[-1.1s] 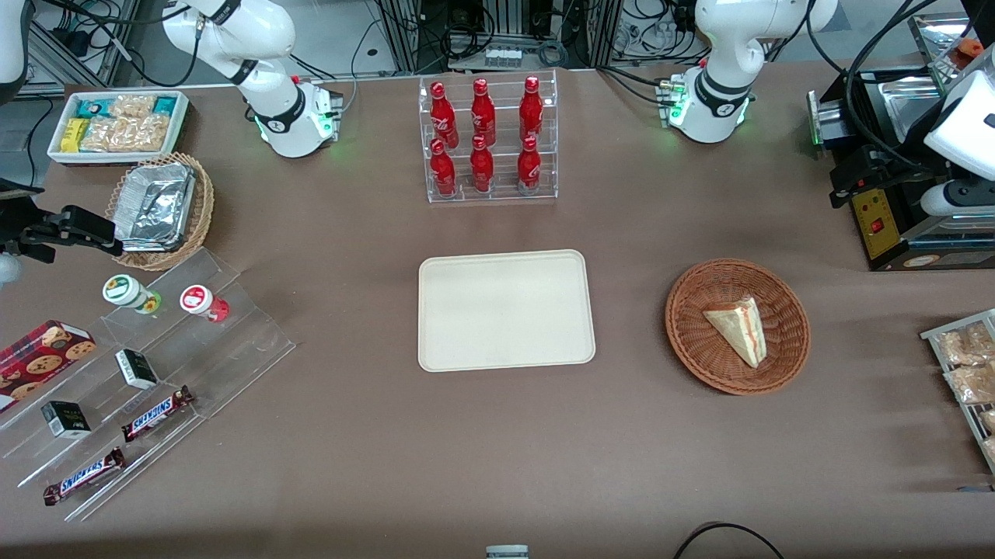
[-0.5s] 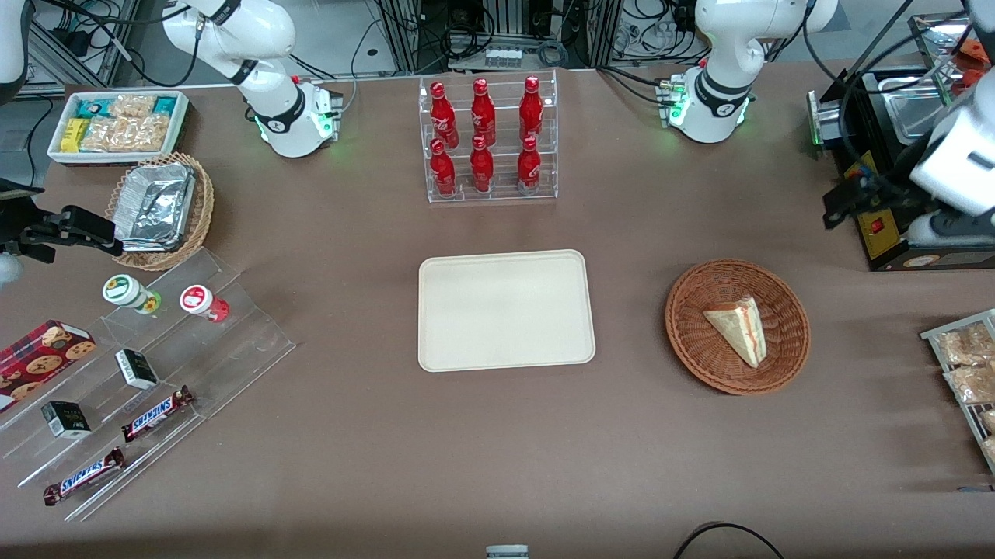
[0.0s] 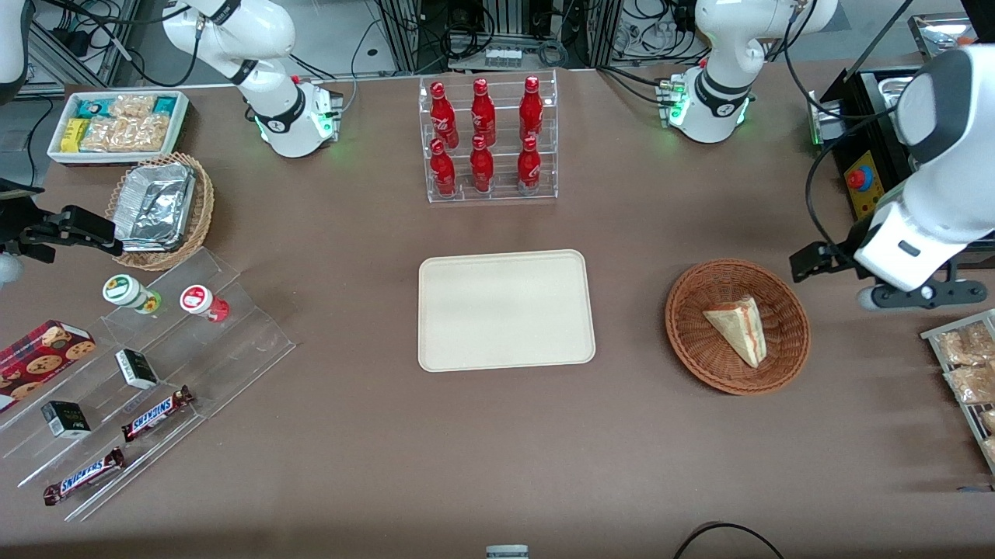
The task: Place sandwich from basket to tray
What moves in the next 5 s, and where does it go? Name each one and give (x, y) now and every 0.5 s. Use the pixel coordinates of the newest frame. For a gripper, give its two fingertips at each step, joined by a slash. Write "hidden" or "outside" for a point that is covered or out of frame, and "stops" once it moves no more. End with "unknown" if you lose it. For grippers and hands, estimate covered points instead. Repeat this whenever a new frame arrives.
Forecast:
wrapped triangular sandwich: (740, 329) (740, 329) (740, 329) (740, 329) (740, 329) (742, 327) (747, 322) (752, 318) (713, 311) (625, 306) (550, 308)
gripper: (795, 278)/(854, 274) (761, 307)/(807, 292) (744, 317)/(781, 298) (730, 331)/(765, 311) (726, 328)/(761, 309) (726, 325)/(758, 307) (735, 321)/(746, 315) (758, 307)/(764, 304) (720, 289)/(728, 287) (619, 278)/(627, 278) (546, 283)/(553, 283)

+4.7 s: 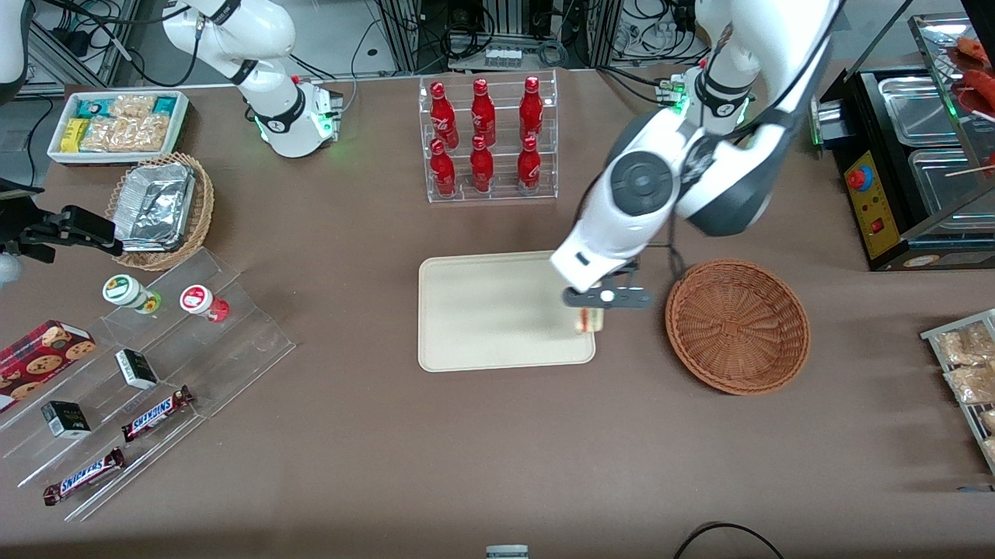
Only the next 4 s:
wrapped triangular sandwich: (586, 304) (525, 310) (507, 314) stops
gripper: (586, 276)/(593, 276) (521, 285)/(528, 285) (503, 296)/(510, 296) (497, 296)/(509, 297) (487, 298)/(527, 300) (538, 302)/(587, 296) (643, 274)/(701, 260) (775, 233)/(840, 224) (851, 201)/(919, 196)

